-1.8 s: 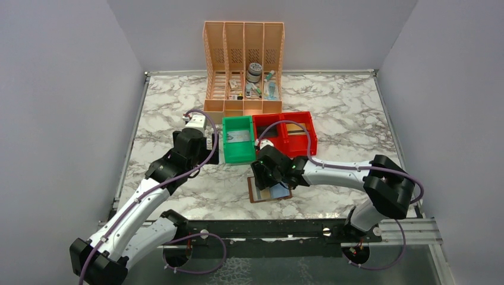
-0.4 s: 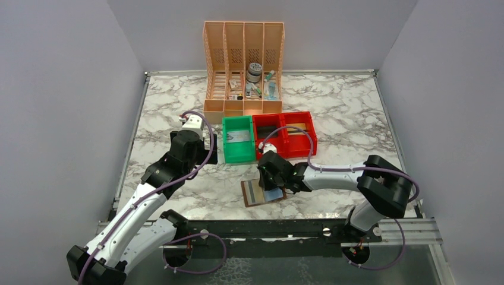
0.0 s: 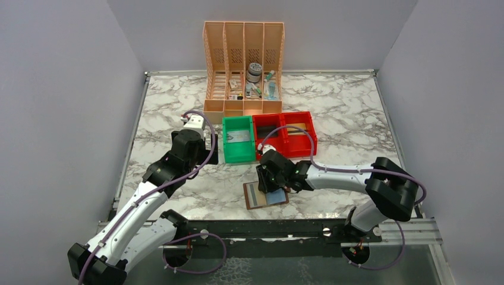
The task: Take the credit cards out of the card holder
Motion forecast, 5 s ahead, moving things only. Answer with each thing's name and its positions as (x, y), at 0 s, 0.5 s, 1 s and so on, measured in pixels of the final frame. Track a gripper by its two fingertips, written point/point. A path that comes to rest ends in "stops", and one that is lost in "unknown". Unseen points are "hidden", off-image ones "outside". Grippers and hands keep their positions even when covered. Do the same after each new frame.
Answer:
robot's left gripper: (191, 147)/(215, 149) (191, 147)/(215, 149) (191, 147)/(215, 149) (191, 147)/(216, 150) (203, 150)/(225, 152) (235, 182)/(247, 183) (248, 195)/(255, 196) (251, 195)/(257, 194) (253, 195)/(259, 195) (256, 196)/(263, 196) (264, 191)/(272, 191)
robot's right gripper: (259, 188)/(263, 186) (250, 190)/(260, 185) (249, 192)/(262, 186) (248, 192)/(262, 186) (250, 191)/(261, 186) (253, 190)/(262, 187) (253, 189)/(262, 187) (252, 189)/(261, 187) (251, 189)/(260, 188) (252, 186)/(267, 184) (269, 173)/(283, 173)

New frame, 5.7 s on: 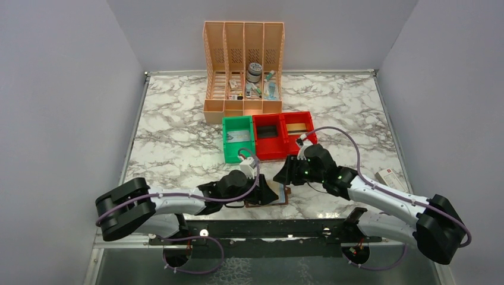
robot's left gripper: (269, 194)/(278, 196) (260, 193)/(270, 194) (263, 189)/(278, 192) (264, 191)/(274, 192) (266, 192)/(272, 192) (267, 192)/(269, 192) (268, 192)/(268, 192) (266, 192)/(266, 192) (266, 192)/(266, 192) (266, 192)/(269, 192) (267, 192)/(270, 191)

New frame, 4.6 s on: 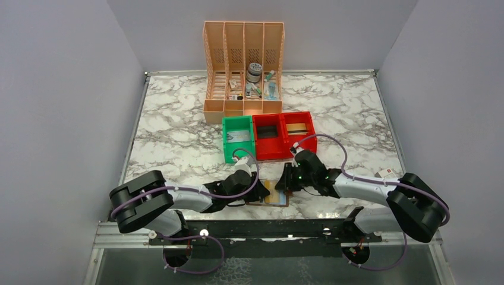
gold credit card: (271, 191) (270, 191) (269, 191) (268, 191) (269, 191) (267, 190) (264, 189) (261, 187) (252, 180) (246, 180) (244, 180)
robot's left gripper: (266, 192)/(269, 192) (268, 192)/(270, 191) (266, 192)/(266, 192) (265, 192)/(265, 192) (267, 192)/(269, 191) (270, 193)/(270, 193) (265, 190)/(265, 190) (260, 189)/(260, 189) (250, 180)/(250, 180) (245, 182)/(245, 182) (243, 180)/(243, 180)
robot's right gripper: (276, 187)/(279, 187) (277, 187)/(279, 187) (278, 188)/(281, 188) (273, 192)/(276, 191) (277, 191)/(280, 191) (277, 190)/(280, 190) (277, 188)/(281, 187) (272, 190)/(279, 188) (267, 190)/(271, 189) (268, 190)/(271, 189) (261, 188)/(265, 187)

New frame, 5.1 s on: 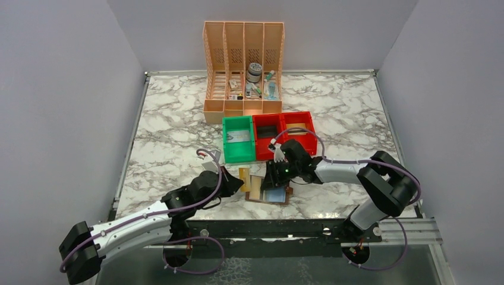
gold credit card: (243, 179) (245, 180) (252, 175) (257, 172) (260, 170) (260, 170) (261, 170) (273, 152) (295, 125) (301, 118) (296, 122)
robot's left gripper: (242, 181)/(242, 181) (244, 182)/(244, 182) (249, 176)/(249, 176) (254, 173)/(254, 173) (256, 172)/(256, 172) (256, 171)/(256, 171) (257, 172)/(257, 172) (252, 169)/(261, 170) (218, 148)/(240, 150) (197, 153)/(222, 154) (191, 153)/(216, 153)
robot's right gripper: (261, 187)/(265, 186) (268, 172)/(279, 168) (276, 168)/(282, 165) (273, 172)/(274, 170) (265, 173)/(265, 172) (264, 172)/(264, 172) (264, 172)/(264, 172) (274, 148)/(274, 148) (298, 129)/(299, 129) (305, 125)/(305, 124) (301, 124)/(301, 123)

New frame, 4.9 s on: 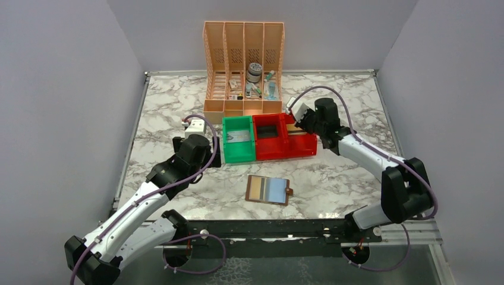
robot's right gripper: (300, 119)/(301, 119) (300, 126)/(300, 125) (299, 126)/(299, 125) (298, 133)/(299, 129) (296, 133)/(298, 128) (291, 119)/(295, 118) (294, 135)/(295, 135) (292, 135)/(294, 135) (292, 136)/(294, 136) (291, 135)/(293, 135) (291, 128)/(295, 129)

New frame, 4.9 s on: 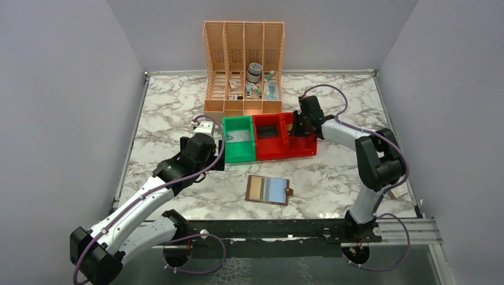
robot's left gripper: (196, 155)/(221, 158) (197, 155)/(221, 157) (196, 154)/(221, 156) (196, 154)/(221, 156) (196, 154)/(220, 156) (196, 154)/(220, 156) (196, 155)/(221, 157) (201, 156)/(224, 159) (238, 179)/(251, 181) (250, 186)/(258, 187) (256, 188)/(258, 189)
robot's right gripper: (291, 133)/(294, 133) (295, 126)/(308, 127) (284, 149)/(291, 150) (259, 178)/(267, 175) (253, 187)/(267, 183) (252, 184)/(261, 180) (254, 187)/(265, 180) (253, 187)/(265, 182) (261, 186)/(268, 183) stops

